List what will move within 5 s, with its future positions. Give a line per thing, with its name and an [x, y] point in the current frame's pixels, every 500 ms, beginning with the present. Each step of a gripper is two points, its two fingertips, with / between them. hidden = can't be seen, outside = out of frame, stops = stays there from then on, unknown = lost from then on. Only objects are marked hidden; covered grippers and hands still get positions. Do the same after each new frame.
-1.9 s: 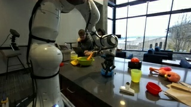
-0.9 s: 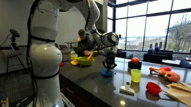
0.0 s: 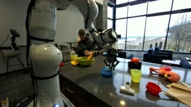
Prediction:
dark spoon: [110, 70] [109, 69] [108, 69] [105, 69] [101, 68] [102, 67] [103, 68] [104, 69] [108, 69] [111, 69] [112, 69]
gripper: [110, 72]/[111, 72] [109, 69]/[110, 69] [108, 68]/[109, 68] [104, 70]/[105, 70] [101, 69]/[102, 69] [103, 67]/[103, 67] [103, 68]/[104, 68] [102, 69]/[103, 69] [105, 67]/[105, 67] [108, 66]/[109, 67] [110, 67]/[110, 67]

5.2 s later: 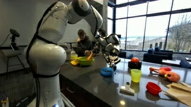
dark spoon: [112, 69] [111, 69] [110, 68] [108, 70] [107, 71] [107, 70] stops
gripper: [110, 67]/[111, 67] [110, 66]/[110, 66] [109, 66]/[109, 66] [107, 69]/[108, 69] [106, 70]/[107, 70] [106, 70]/[106, 70] [105, 70]/[106, 71] [106, 71]/[107, 71] [107, 71]/[107, 72] [106, 71]/[107, 71] [105, 70]/[105, 71]

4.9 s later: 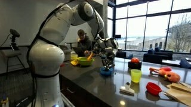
dark spoon: [106, 70] [105, 70] [105, 71] [104, 71] [105, 71] [105, 70] [106, 69] [108, 66] [108, 63] stops
gripper: [105, 71]/[106, 71] [104, 70]/[105, 71] [104, 71]/[104, 71] [103, 72]/[104, 72] [104, 72]/[105, 72] [106, 71]/[106, 72] [107, 70]/[107, 70] [108, 66]/[108, 67] [108, 63]/[109, 63] stops

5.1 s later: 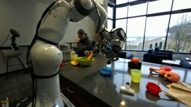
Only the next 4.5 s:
dark spoon: [108, 64] [106, 67] [104, 69] [103, 69] [102, 69] [100, 69] [98, 69] [96, 70] stops
gripper: [108, 63]/[108, 64] [106, 66]/[106, 66] [104, 69]/[104, 69] [103, 68]/[104, 69] [102, 68]/[102, 69] [101, 69]/[102, 69] [101, 69]/[102, 69] [98, 67]/[105, 70] [98, 65]/[107, 69] [98, 58]/[107, 60]

